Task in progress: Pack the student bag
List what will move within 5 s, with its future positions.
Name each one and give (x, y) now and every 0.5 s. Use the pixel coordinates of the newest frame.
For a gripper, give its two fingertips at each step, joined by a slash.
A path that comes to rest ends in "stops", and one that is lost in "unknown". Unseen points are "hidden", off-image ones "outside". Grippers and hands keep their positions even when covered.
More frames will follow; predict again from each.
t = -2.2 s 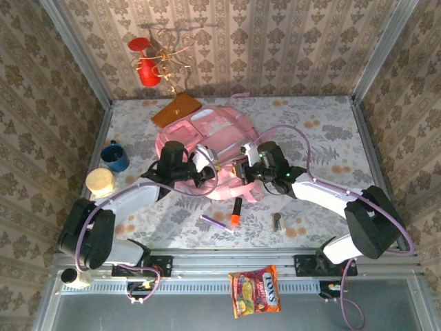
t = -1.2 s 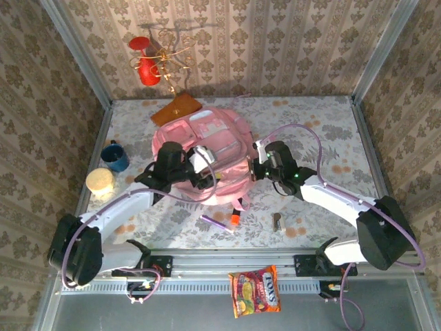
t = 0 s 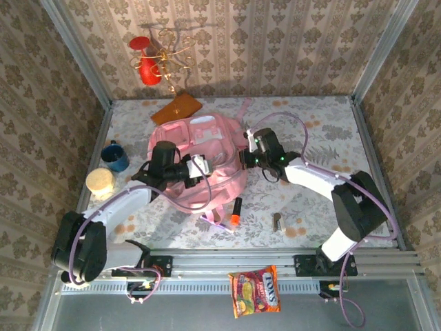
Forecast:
pink backpack: (198, 162) (205, 161) (213, 161) (218, 160) (209, 160) (201, 161) (207, 156) (217, 151) (224, 147) (222, 148) (220, 150)
gold wire rack with wooden base: (170, 84) (179, 83) (187, 82) (194, 81) stops
red wine glass: (147, 63) (154, 67) (161, 70) (166, 72) stops
robot's left gripper: (212, 167)/(213, 169) (220, 163)/(221, 165) (237, 156)/(237, 159) (209, 158)/(210, 162) (170, 150)/(183, 160) (152, 159)/(169, 163) (149, 167)/(165, 166) (152, 169)/(166, 166) (160, 143)/(176, 139) (189, 162)/(210, 164) (192, 164)/(214, 168)
robot's right gripper: (243, 155)/(244, 154) (251, 148)/(252, 148) (278, 151)/(279, 151) (257, 161)/(258, 161) (231, 173)/(232, 173) (234, 156)/(244, 156) (229, 136)/(239, 139) (240, 125)/(241, 125) (268, 132)/(269, 132) (266, 138)/(267, 138) (266, 138)/(267, 138)

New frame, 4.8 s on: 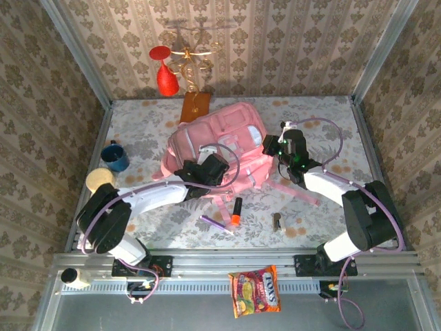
pink backpack: (220, 150) (220, 150) (220, 151) (220, 152) (222, 151) (226, 148) (229, 147) (232, 147) (238, 145) stops
robot's left gripper: (192, 163)/(215, 167) (185, 168)/(207, 171) (185, 171)/(198, 172) (189, 171)/(194, 171) (192, 171)/(194, 171) (199, 169)/(200, 169) (211, 169)/(212, 169) (218, 166)/(218, 166) (209, 166)/(209, 166) (226, 154)/(226, 154) (226, 157)/(226, 157)
robot's right gripper: (266, 138)/(266, 138) (266, 139)/(267, 139) (267, 139)/(268, 139) (268, 139)/(269, 139) (272, 140)/(273, 141) (271, 128)/(275, 129) (256, 152)/(276, 154) (257, 172)/(261, 174) (276, 157)/(277, 158) (278, 144)/(292, 152) (253, 175)/(268, 182)

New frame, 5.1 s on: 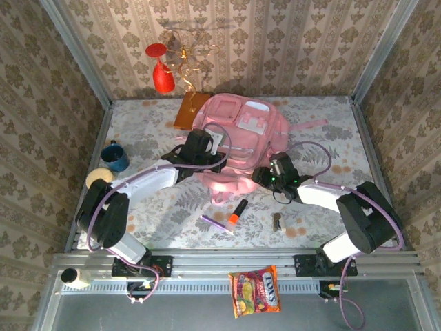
pink backpack: (240, 143) (245, 142) (246, 139) (247, 138) stops
robot's left gripper: (225, 158)/(225, 158) (207, 159)/(207, 159) (218, 159)/(218, 159) (223, 161)/(223, 161) (216, 153)/(216, 153) (216, 147)/(217, 148) (230, 141)/(240, 160) (244, 138)/(249, 149) (246, 134)/(253, 150) (246, 135)/(253, 151) (249, 141)/(250, 142)
robot's right gripper: (255, 175)/(264, 180) (279, 166)/(280, 166) (284, 152)/(295, 158) (259, 178)/(272, 184) (283, 171)/(284, 171) (283, 169)/(284, 169) (276, 173)/(277, 173) stops

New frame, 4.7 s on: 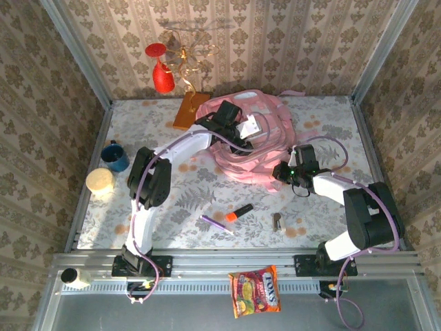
orange and black highlighter: (239, 212) (239, 212) (239, 212) (239, 212) (239, 212) (239, 212) (239, 212) (239, 211) (241, 199) (256, 165) (271, 127)
small beige stapler: (278, 222) (278, 222) (278, 222) (277, 217) (258, 139) (254, 135) (250, 132) (250, 132) (250, 132) stops
robot's left gripper: (248, 137)/(252, 148) (249, 140)/(249, 140) (247, 131)/(247, 131) (247, 128)/(247, 128) (247, 116)/(247, 116) (249, 111)/(249, 112) (249, 116)/(249, 116) (250, 118)/(250, 118) (250, 118)/(250, 118) (249, 118)/(249, 118) (253, 114)/(253, 114)
robot's right gripper: (274, 173)/(275, 173) (272, 174)/(285, 178) (271, 213)/(292, 214) (274, 209)/(281, 210) (256, 131)/(262, 135) (247, 130)/(264, 136) (240, 212)/(258, 198) (238, 219)/(253, 203) (236, 209)/(241, 203) (254, 161)/(259, 160) (262, 125)/(267, 130)

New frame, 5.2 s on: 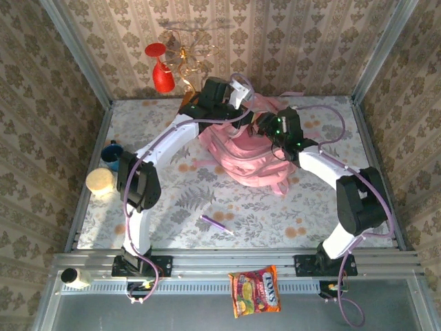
pink backpack: (249, 140) (253, 140) (253, 141) (253, 141) (252, 141) (252, 141) (253, 141) (252, 141) (254, 141) (256, 141) (259, 142)
orange and black highlighter: (264, 124) (263, 131) (264, 132) (264, 132) (264, 132) (264, 133) (264, 134) (265, 136) hidden hidden hidden
purple pen: (216, 224) (216, 224) (216, 224) (228, 207) (275, 141) hidden hidden hidden hidden hidden hidden
robot's left gripper: (255, 115)/(255, 115) (255, 118)/(255, 118) (254, 117)/(254, 117) (254, 117)/(254, 118) (255, 118)/(255, 118) (258, 119)/(258, 119) (256, 121)/(256, 121) (251, 145)/(260, 155) (215, 134)/(227, 134) (228, 140)/(238, 139) (235, 148)/(236, 148)
robot's right gripper: (262, 119)/(271, 129) (239, 164)/(254, 161) (212, 228)/(223, 216) (223, 218)/(225, 216) (277, 140)/(279, 141) (257, 126)/(261, 132) (271, 130)/(281, 137) (280, 152)/(291, 156) (243, 147)/(252, 147) (250, 152)/(258, 152) (253, 154)/(265, 153)

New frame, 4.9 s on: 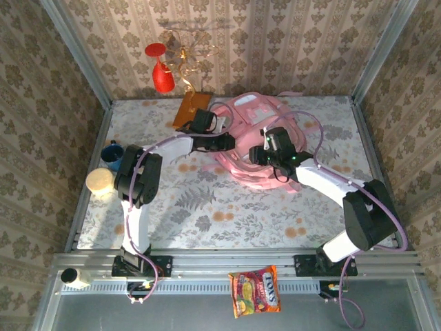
pink backpack: (258, 141) (261, 145) (262, 146) (263, 147) (263, 147) (263, 148) (260, 146) (265, 148) stops
robot's left gripper: (234, 145)/(236, 145) (238, 154)/(238, 154) (239, 152)/(239, 152) (240, 154)/(240, 154) (241, 155)/(241, 155) (241, 155)/(241, 155) (240, 153)/(240, 153) (245, 155)/(245, 155) stops
robot's right gripper: (253, 153)/(264, 152) (237, 168)/(247, 168) (236, 168)/(245, 170) (240, 169)/(246, 172) (247, 171)/(252, 175) (244, 172)/(249, 175) (244, 169)/(247, 172) (260, 171)/(262, 173) (256, 170)/(264, 174) (247, 177)/(256, 179) (254, 179)/(257, 180)

